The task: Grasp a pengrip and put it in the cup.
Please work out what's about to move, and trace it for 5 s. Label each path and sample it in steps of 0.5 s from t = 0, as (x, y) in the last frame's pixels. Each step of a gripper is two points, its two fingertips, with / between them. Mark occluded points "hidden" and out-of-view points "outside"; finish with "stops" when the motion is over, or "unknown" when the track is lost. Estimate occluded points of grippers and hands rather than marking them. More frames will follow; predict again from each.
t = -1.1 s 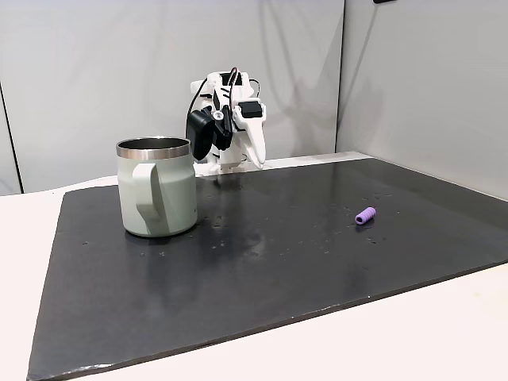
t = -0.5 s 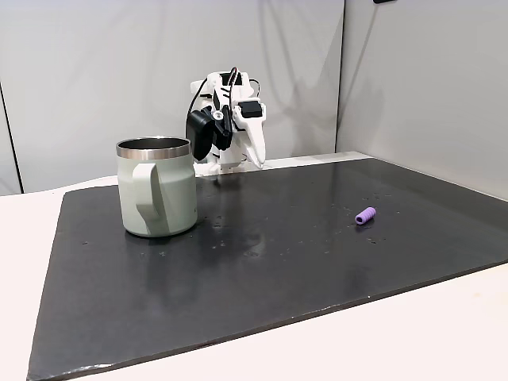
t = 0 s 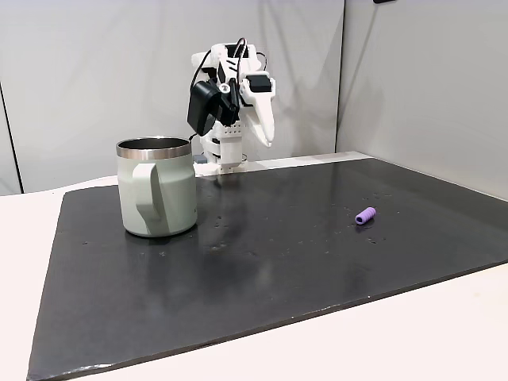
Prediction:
purple pen grip: (365, 216) (365, 216) (365, 216) (365, 216) (365, 216) (365, 216) (365, 207) (366, 197) (366, 188) (285, 128) (204, 68)
white robot gripper: (271, 141)/(268, 146) (302, 124)/(298, 129) (339, 139)/(333, 143) (353, 163)/(338, 165) (368, 187)/(344, 187) (383, 211)/(349, 209) (380, 204)/(353, 202) (377, 197)/(357, 196) (375, 190)/(360, 189) (289, 128)/(281, 132) (202, 66)/(202, 75)

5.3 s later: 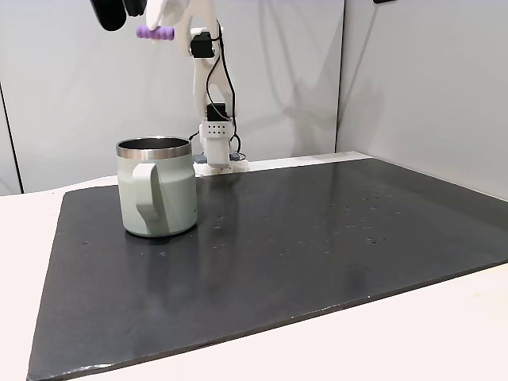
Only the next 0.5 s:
purple pen grip: (156, 33) (144, 87)
white robot gripper: (151, 29)/(155, 40) (141, 86)/(146, 92)

